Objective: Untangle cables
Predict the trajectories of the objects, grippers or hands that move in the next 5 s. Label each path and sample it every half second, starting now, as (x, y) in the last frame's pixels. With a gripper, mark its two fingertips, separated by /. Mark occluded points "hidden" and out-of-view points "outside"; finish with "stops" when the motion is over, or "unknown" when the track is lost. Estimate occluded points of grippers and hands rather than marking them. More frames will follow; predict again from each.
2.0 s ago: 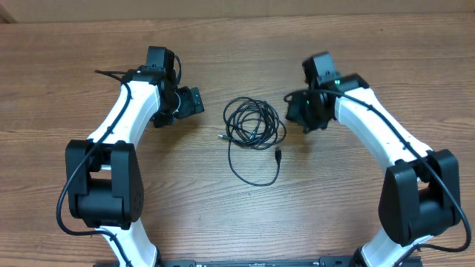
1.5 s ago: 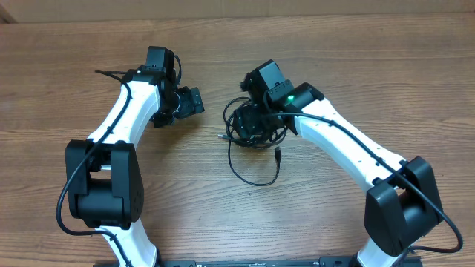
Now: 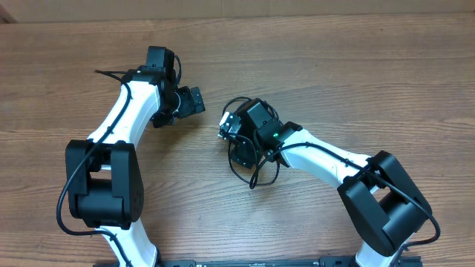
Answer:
tangled black cable bundle: (253, 132) (253, 132) (255, 133) (255, 133) (255, 133) (255, 135) (256, 135) (261, 128) (260, 121) (251, 117) (244, 115)
robot's left gripper: (171, 120)/(201, 108) (171, 119)/(201, 108) (172, 119)/(202, 108) (172, 119)/(202, 108) (172, 118)/(202, 108) (172, 118)/(203, 108) (187, 114)/(211, 108) (206, 110)/(223, 110) (208, 110)/(226, 111) (233, 112)/(245, 120) (247, 119)/(248, 119)
robot's right gripper: (235, 155)/(247, 130) (240, 154)/(247, 140) (246, 146)/(246, 146) (236, 142)/(244, 134) (239, 150)/(254, 133) (244, 147)/(245, 146) (242, 134)/(242, 134) (261, 103)/(262, 103) (263, 103)/(263, 103) (252, 93)/(252, 93) (245, 93)/(246, 93)

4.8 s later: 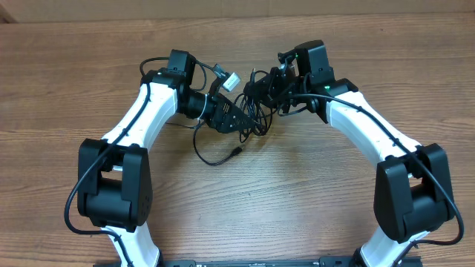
tangled black cable bundle: (248, 114) (238, 115) (231, 113) stops
robot's left gripper: (242, 115)/(253, 123) (244, 118)/(244, 118) (232, 115)/(232, 115) (223, 116)/(223, 116) (228, 117)/(228, 117) (235, 119)/(235, 119) (235, 119)/(235, 119) (234, 120)/(234, 120) (234, 122)/(235, 123) (229, 119)/(231, 120) (230, 119)/(231, 120)
robot's right gripper: (247, 93)/(247, 93) (245, 94)/(258, 106) (259, 107)/(278, 120) (273, 110)/(286, 118) (249, 113)/(262, 116) (245, 110)/(257, 112) (240, 116)/(252, 114) (241, 117)/(251, 114) (237, 128)/(247, 121) (244, 127)/(254, 119) (247, 126)/(257, 118)

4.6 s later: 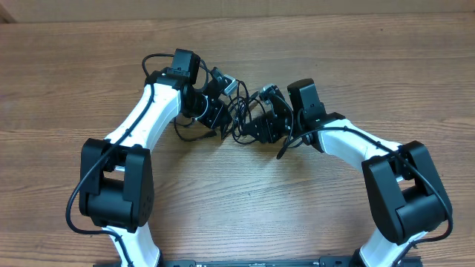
robot's left gripper: (229, 119)/(231, 120) (230, 119)/(231, 120) (229, 119)/(231, 120) (229, 119)/(231, 120) (229, 119)/(231, 120) (229, 119)/(231, 120) (229, 119)/(231, 120) (228, 118)/(231, 120) (217, 113)/(222, 115) (200, 111)/(210, 113) (172, 112)/(204, 112)
robot's right gripper: (245, 129)/(256, 123) (247, 125)/(256, 117) (241, 128)/(251, 118) (240, 127)/(251, 116) (244, 127)/(251, 118) (239, 126)/(247, 118) (240, 122)/(240, 121) (251, 102)/(251, 102) (279, 109)/(279, 109) (302, 116)/(302, 116) (318, 126)/(318, 126)

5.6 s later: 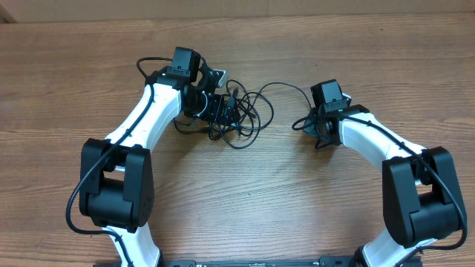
tangled black cable bundle: (238, 114) (238, 115) (243, 116) (224, 111) (192, 115) (197, 113) stops
robot's left gripper: (212, 112)/(239, 117) (214, 112)/(243, 110) (234, 122)/(235, 122) (212, 111)/(212, 111) (171, 117)/(171, 117) (182, 112)/(182, 112) (184, 111)/(184, 111) (185, 108)/(185, 108) (191, 101)/(191, 101) (190, 113)/(190, 113) (190, 113)/(190, 113)
robot's right gripper: (318, 129)/(318, 129) (314, 128)/(314, 128) (314, 130)/(314, 130) (314, 132)/(314, 132) (331, 138)/(331, 138) (339, 136)/(350, 144) (263, 102)/(277, 110) (243, 107)/(262, 110) (232, 121)/(256, 110) (228, 126)/(250, 109) (226, 119)/(242, 103)

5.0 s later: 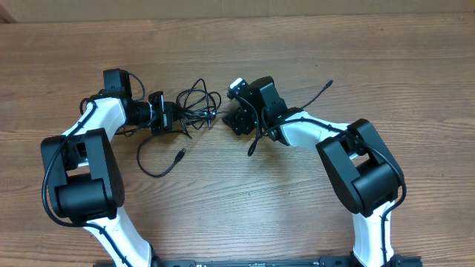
tangled black cable bundle: (199, 115) (199, 115) (199, 115) (198, 115) (200, 119) (207, 126) (209, 128) stops
robot's left gripper: (190, 113)/(190, 113) (190, 113)/(190, 113) (191, 116)/(191, 116) (191, 116)/(191, 116) (185, 125)/(186, 110) (174, 123)/(187, 102) (175, 112)/(199, 102) (194, 127)/(222, 119) (202, 128)/(219, 121) (199, 127)/(216, 119) (207, 120)/(208, 120)
robot's right gripper: (226, 119)/(242, 103) (221, 114)/(240, 96) (223, 112)/(235, 100) (227, 112)/(227, 111) (230, 120)/(230, 120) (236, 141)/(236, 141) (243, 148)/(243, 148) (249, 146)/(249, 146) stops

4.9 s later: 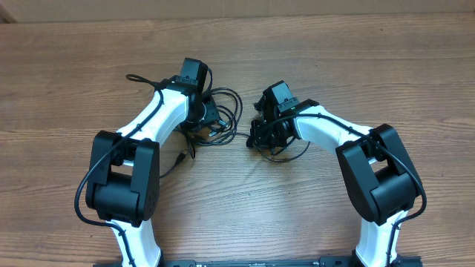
tangled black cable bundle: (212, 128) (213, 128) (213, 127) (211, 125) (209, 123) (210, 121) (212, 125) (215, 129) (212, 137) (209, 145) (209, 145)
robot's left gripper: (205, 123)/(209, 121) (206, 120)/(206, 120) (203, 120)/(204, 119) (198, 119)/(199, 118) (184, 120)/(184, 120) (184, 120)/(184, 120) (185, 120)/(185, 120) (185, 121)/(185, 121) (176, 125)/(189, 118) (172, 129)/(202, 117) (178, 119)/(198, 114)
robot's right gripper: (250, 145)/(250, 145) (250, 145)/(250, 145) (250, 144)/(250, 144) (251, 149)/(251, 149) (256, 134)/(256, 134) (261, 125)/(261, 125) (271, 117)/(271, 117) (335, 89)/(335, 89) (370, 108)/(372, 110) (316, 119)/(329, 130) (270, 134)/(276, 140)

